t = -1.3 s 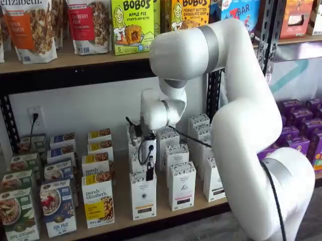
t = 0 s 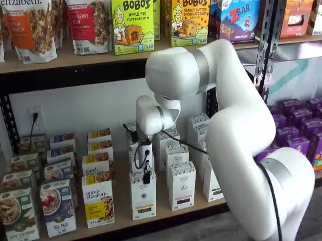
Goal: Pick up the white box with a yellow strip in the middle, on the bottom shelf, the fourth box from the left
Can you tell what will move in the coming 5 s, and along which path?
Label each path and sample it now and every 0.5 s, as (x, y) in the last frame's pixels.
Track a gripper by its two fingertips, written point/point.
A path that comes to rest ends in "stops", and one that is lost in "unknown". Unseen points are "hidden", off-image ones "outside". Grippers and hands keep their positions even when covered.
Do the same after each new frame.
white box with yellow strip: (143, 196) (143, 196) (143, 196) (143, 196) (143, 196) (144, 196) (144, 197) (147, 198) (150, 199) (155, 200) (156, 200)
gripper: (147, 181)/(142, 167) (148, 184)/(144, 170) (148, 186)/(144, 172) (148, 188)/(144, 173) (147, 187)/(144, 176) (147, 187)/(144, 178) (147, 188)/(145, 179) (150, 189)/(148, 180) (153, 190)/(150, 180) (159, 189)/(156, 178) (161, 191)/(157, 179)

